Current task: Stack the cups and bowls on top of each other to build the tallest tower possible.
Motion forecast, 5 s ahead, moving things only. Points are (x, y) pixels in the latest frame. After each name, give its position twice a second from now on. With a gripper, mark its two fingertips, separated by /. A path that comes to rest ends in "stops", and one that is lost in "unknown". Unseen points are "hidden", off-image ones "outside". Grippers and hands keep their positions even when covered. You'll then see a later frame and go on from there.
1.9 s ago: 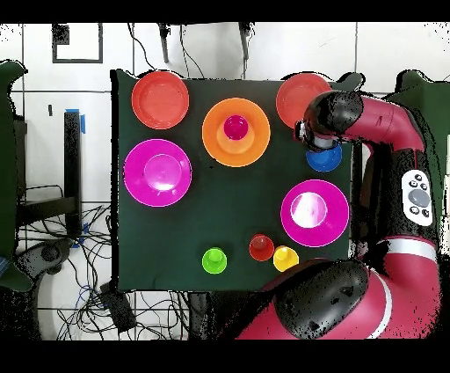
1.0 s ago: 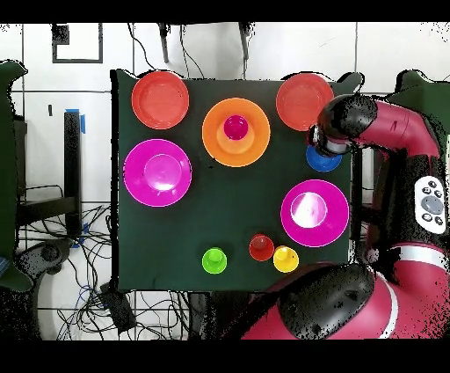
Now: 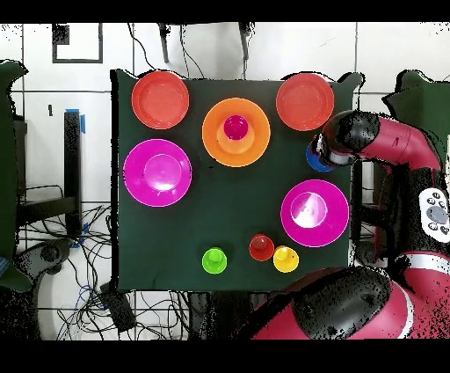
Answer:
gripper: (317, 153)/(330, 156) (316, 160)/(329, 163) (310, 165)/(322, 168) (307, 166)/(320, 168) (309, 165)/(321, 168) (312, 162)/(324, 164) (308, 160)/(320, 163) (304, 158)/(317, 161) stops

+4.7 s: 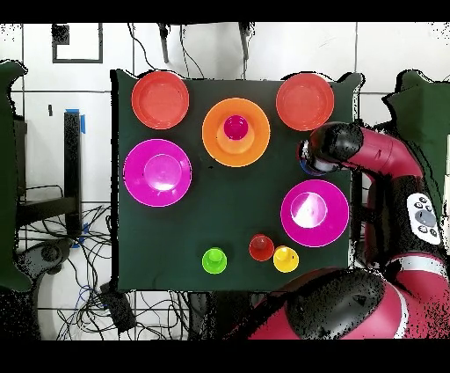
blue cup: (316, 158) (316, 158) (317, 158) (318, 158) (318, 159) (322, 158) (327, 158) (335, 157) (340, 139) (337, 120) (325, 113)
gripper: (303, 156)/(316, 159) (302, 153)/(315, 156) (300, 148)/(313, 151) (294, 150)/(306, 153) (290, 157)/(300, 160) (308, 153)/(308, 153) (312, 153)/(312, 153) (320, 154)/(320, 154) (322, 138)/(322, 138) (319, 114)/(319, 114) (310, 111)/(310, 111)

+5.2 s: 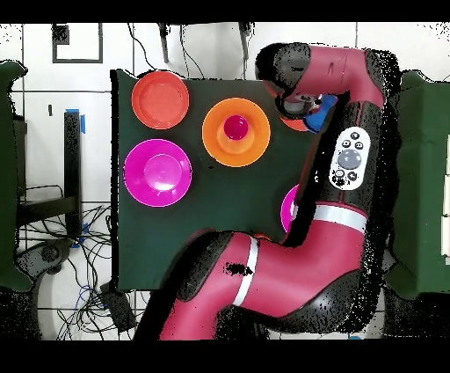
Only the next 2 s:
blue cup: (321, 113) (300, 111) (280, 111) (274, 108) (273, 108)
gripper: (302, 114)/(302, 114) (283, 112)/(283, 112) (264, 116)/(264, 116) (257, 115)/(257, 115) (255, 113)/(255, 113)

